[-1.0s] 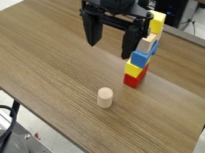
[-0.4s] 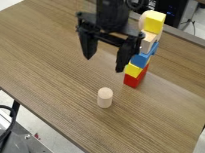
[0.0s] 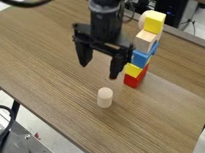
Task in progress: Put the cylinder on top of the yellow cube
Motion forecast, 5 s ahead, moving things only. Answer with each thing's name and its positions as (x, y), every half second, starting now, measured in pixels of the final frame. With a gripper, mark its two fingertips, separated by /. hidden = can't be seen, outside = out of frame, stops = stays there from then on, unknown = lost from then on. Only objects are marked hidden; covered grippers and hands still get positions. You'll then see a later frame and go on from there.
wooden cylinder: (105, 97) (105, 97) (105, 97) (105, 97) (105, 97) (104, 93) (105, 76) (107, 56) (115, 37) (133, 19) (151, 0)
black robot gripper: (84, 66)/(112, 79) (81, 79)/(108, 92) (79, 90)/(105, 103) (79, 96)/(105, 109) (81, 97)/(106, 111) (91, 93)/(108, 102) (94, 76)/(111, 83) (95, 56)/(113, 62) (96, 44)/(114, 50) outside outside

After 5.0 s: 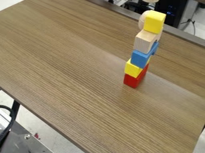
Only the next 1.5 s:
wooden cylinder: (151, 0) (156, 1) (162, 4) (163, 7)
black robot gripper: outside outside (153, 0)/(170, 4) (154, 0)/(170, 8)

